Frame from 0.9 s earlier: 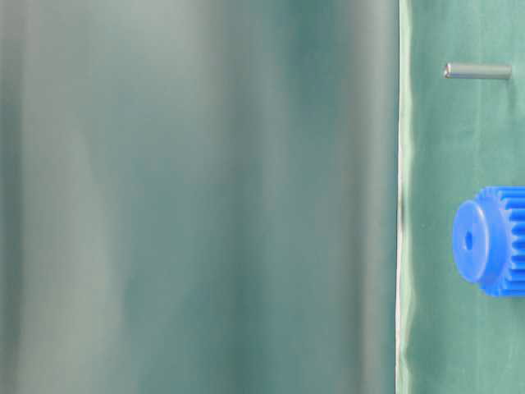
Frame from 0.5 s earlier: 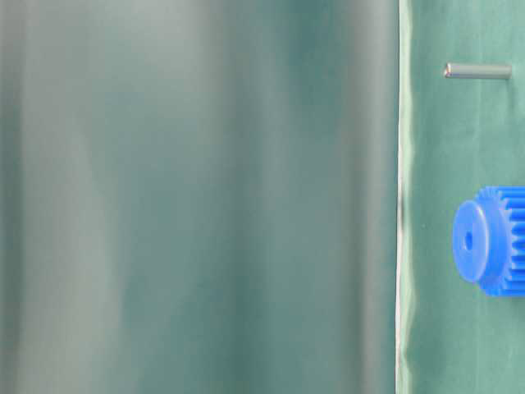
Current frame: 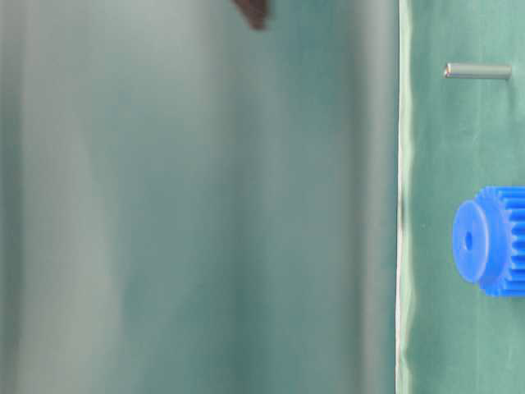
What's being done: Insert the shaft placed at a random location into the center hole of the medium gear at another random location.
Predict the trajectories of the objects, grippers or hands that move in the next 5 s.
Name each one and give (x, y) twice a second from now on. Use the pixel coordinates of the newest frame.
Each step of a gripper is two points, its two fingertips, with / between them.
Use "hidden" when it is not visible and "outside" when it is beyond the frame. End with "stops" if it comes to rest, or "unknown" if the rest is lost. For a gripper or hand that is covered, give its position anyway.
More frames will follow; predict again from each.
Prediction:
silver metal shaft: (478, 71) (478, 71) (478, 71) (478, 71) (476, 71) (459, 69) (399, 70) (397, 103) (402, 179) (402, 232) (404, 241)
black robot gripper: (262, 26)/(254, 24) (393, 56)/(376, 55) (432, 72)/(411, 68) (454, 80)/(437, 76) (452, 78)/(444, 76) (434, 77)/(428, 75) (374, 77)/(369, 75) (372, 109)/(367, 106) (376, 186)/(371, 182) (375, 239)/(371, 235) (376, 249)/(372, 245)

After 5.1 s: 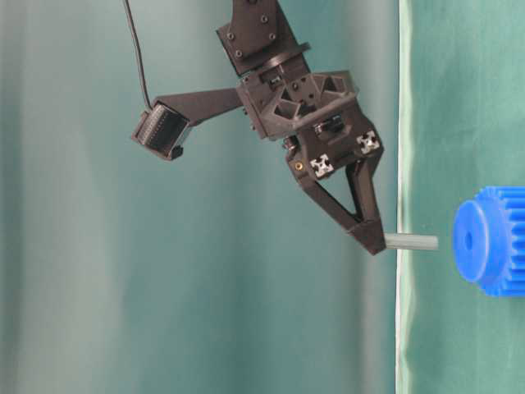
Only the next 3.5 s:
silver metal shaft: (404, 241) (436, 239) (436, 240) (423, 243) (445, 242) (476, 240) (488, 240) (488, 240)
black robot gripper: (377, 250)/(372, 245) (409, 249)/(404, 245) (409, 252)/(404, 248) (396, 254)/(391, 250) (418, 253)/(413, 248) (451, 251)/(444, 246) (470, 255)/(452, 243) (427, 259)/(404, 241)

